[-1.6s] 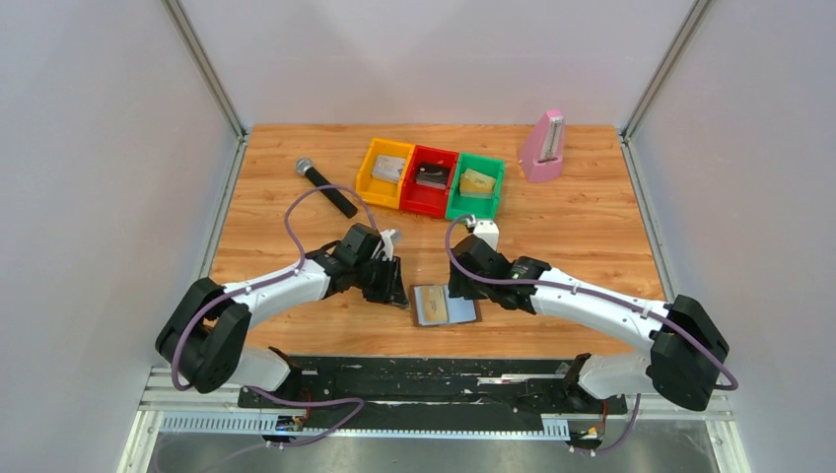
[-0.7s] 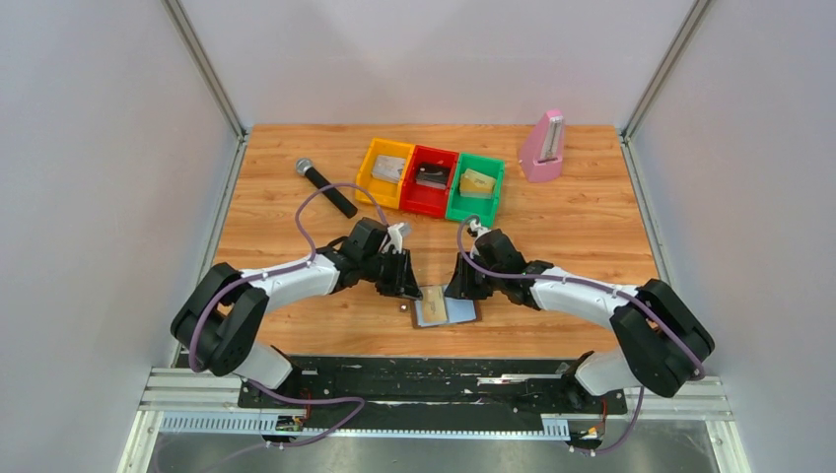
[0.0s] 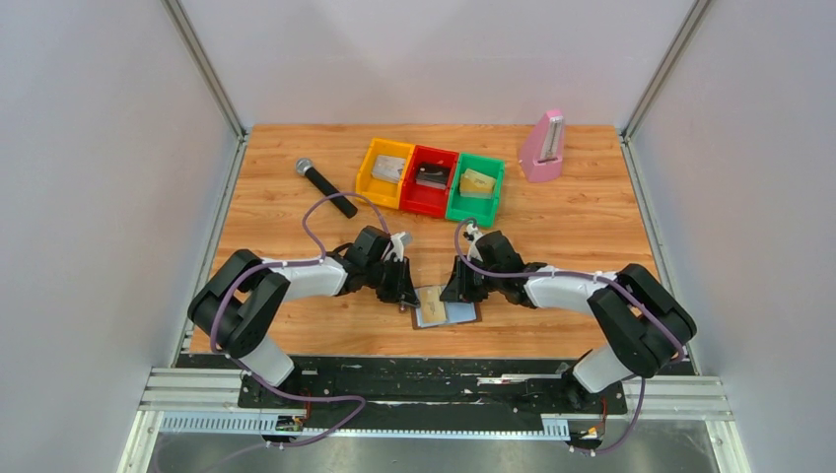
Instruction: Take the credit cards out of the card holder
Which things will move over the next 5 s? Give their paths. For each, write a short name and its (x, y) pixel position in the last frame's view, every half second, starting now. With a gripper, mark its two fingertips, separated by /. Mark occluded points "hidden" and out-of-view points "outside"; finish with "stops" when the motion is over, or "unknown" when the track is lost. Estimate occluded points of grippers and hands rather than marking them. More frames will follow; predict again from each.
gold credit card: (432, 306) (435, 306) (437, 306) (439, 307) (442, 307) (444, 308) (448, 307) (460, 304) (463, 306) (446, 320) (438, 321)
robot's left gripper: (418, 304)/(419, 304) (418, 304)/(419, 304) (420, 304)/(421, 304) (422, 303)/(423, 303) (422, 303)/(423, 303) (422, 303)/(423, 303) (422, 303)/(423, 303) (421, 304)/(424, 304) (418, 299)/(431, 300) (427, 295)/(439, 297) (438, 299)/(441, 300)
robot's right gripper: (441, 297)/(447, 297) (439, 299)/(442, 299) (446, 299)/(447, 300) (448, 299)/(449, 299) (451, 299)/(452, 300) (452, 300)/(453, 301) (458, 299)/(459, 300) (469, 298)/(470, 298) (473, 296)/(474, 296) (451, 314)/(452, 314) (446, 310)/(447, 310)

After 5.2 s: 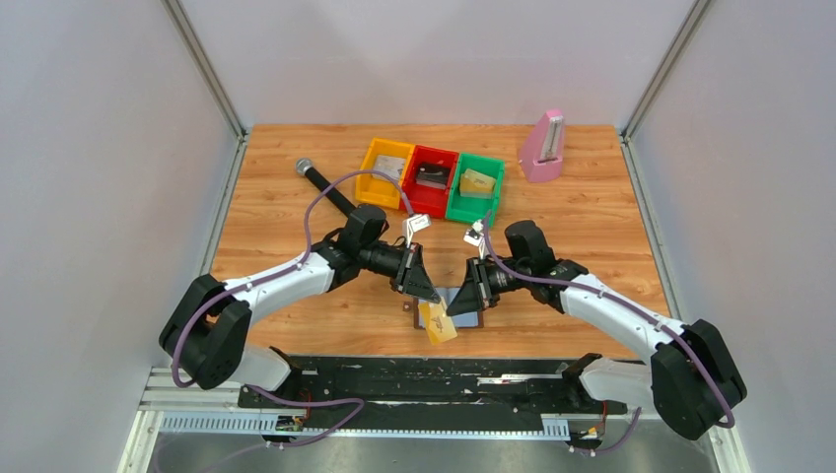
gold credit card: (438, 321) (448, 308) (458, 271) (458, 259) (459, 258) (469, 238) (488, 205) (481, 181) stops
robot's left gripper: (440, 300)/(440, 300) (446, 287)/(446, 287) (448, 253)/(448, 253) (446, 240)/(446, 240) (443, 242)/(445, 238) (421, 248)/(438, 241) (388, 250)/(418, 256) (375, 270)/(406, 282) stops
robot's right gripper: (446, 311)/(447, 310) (453, 287)/(463, 287) (471, 274)/(481, 280) (468, 271)/(472, 274) (469, 270)/(470, 270) (476, 262)/(476, 262) (496, 214)/(498, 215) (492, 186)/(493, 187) (486, 180)/(487, 181) (489, 177)/(493, 179) (495, 172)/(498, 174)

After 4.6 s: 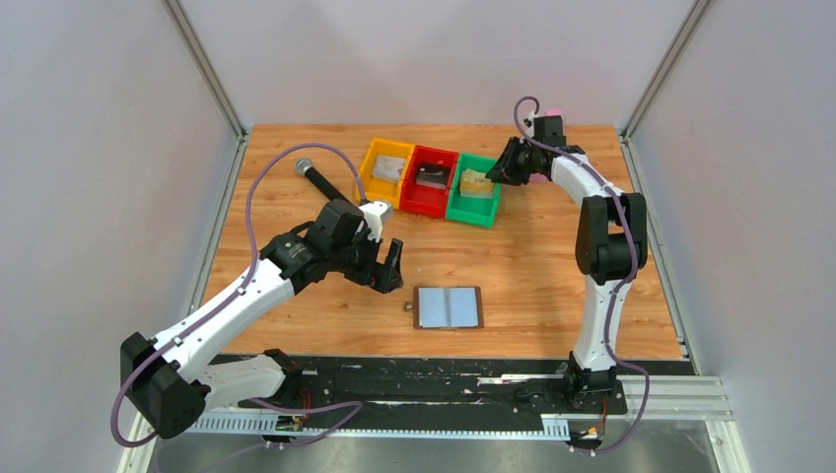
robot's left gripper: (371, 270)/(402, 283) (367, 268)/(398, 281) (335, 254)/(372, 265) (317, 246)/(356, 255) (316, 246)/(356, 254) (316, 246)/(356, 254) (319, 247)/(357, 255) (339, 254)/(375, 261) (355, 251)/(387, 257) (358, 261)/(389, 266) (359, 262)/(389, 267)
robot's right gripper: (490, 175)/(495, 178) (493, 173)/(496, 175) (468, 196)/(471, 197) (471, 198)/(474, 198) (471, 194)/(473, 194) (471, 190)/(473, 190) (469, 192)/(472, 192) (476, 192)/(490, 191) (490, 229)/(525, 226) (498, 258)/(529, 262) (504, 259)/(535, 264)

